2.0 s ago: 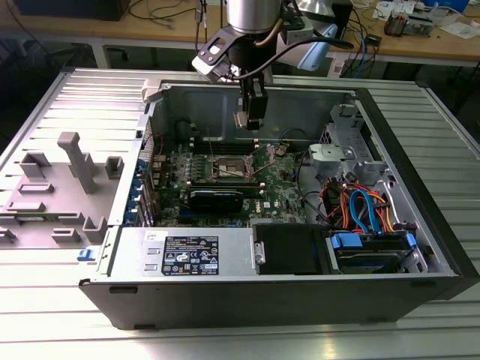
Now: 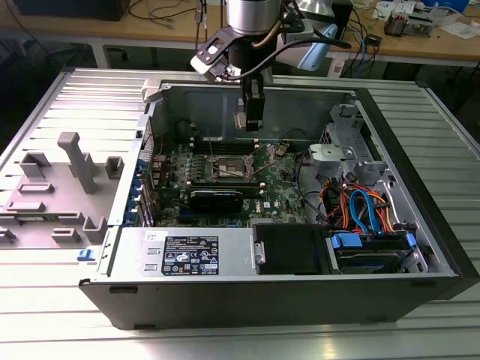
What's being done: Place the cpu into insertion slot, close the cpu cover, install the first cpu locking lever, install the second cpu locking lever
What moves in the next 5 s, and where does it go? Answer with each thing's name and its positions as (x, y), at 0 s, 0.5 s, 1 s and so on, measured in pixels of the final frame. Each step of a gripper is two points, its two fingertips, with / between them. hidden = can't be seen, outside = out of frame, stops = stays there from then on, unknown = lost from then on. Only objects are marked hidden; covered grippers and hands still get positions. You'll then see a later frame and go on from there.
silver square CPU: (246, 121) (244, 124) (243, 127) (241, 129) (240, 132) (239, 133) (239, 133) (238, 135) (236, 139) (233, 142) (233, 146)
gripper: (251, 129)/(249, 114) (251, 131)/(249, 116) (249, 134)/(247, 119) (245, 139)/(243, 123) (244, 142)/(242, 127) (244, 142)/(242, 127) (244, 142)/(242, 127) (242, 143)/(240, 128) (239, 147)/(238, 132) (238, 150)/(237, 135) (237, 155)/(235, 140)

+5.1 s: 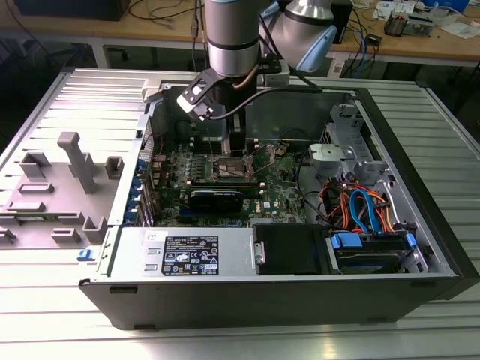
silver square CPU: (233, 147) (232, 150) (231, 152) (231, 152) (231, 155) (230, 159) (230, 161) stops
gripper: (237, 155)/(235, 140) (236, 159)/(235, 143) (236, 161)/(234, 146) (235, 162)/(234, 147) (235, 164)/(234, 149) (235, 168)/(233, 153) (234, 169)/(233, 154) (234, 172)/(233, 157) stops

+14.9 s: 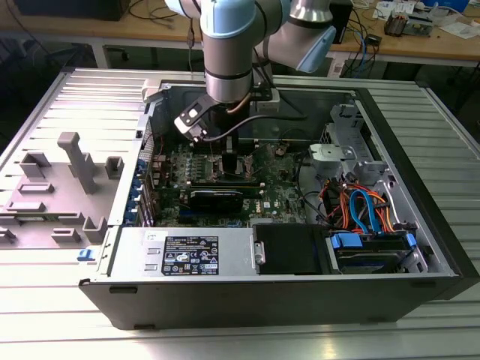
gripper: (230, 176)/(229, 159) (229, 173)/(229, 156) (229, 170)/(229, 154) (229, 167)/(229, 158) (231, 163)/(231, 163) (231, 163)/(231, 163) (231, 163)/(231, 163) (231, 163)/(231, 163) (231, 161)/(231, 161) (231, 158)/(231, 158) (231, 157)/(231, 156)

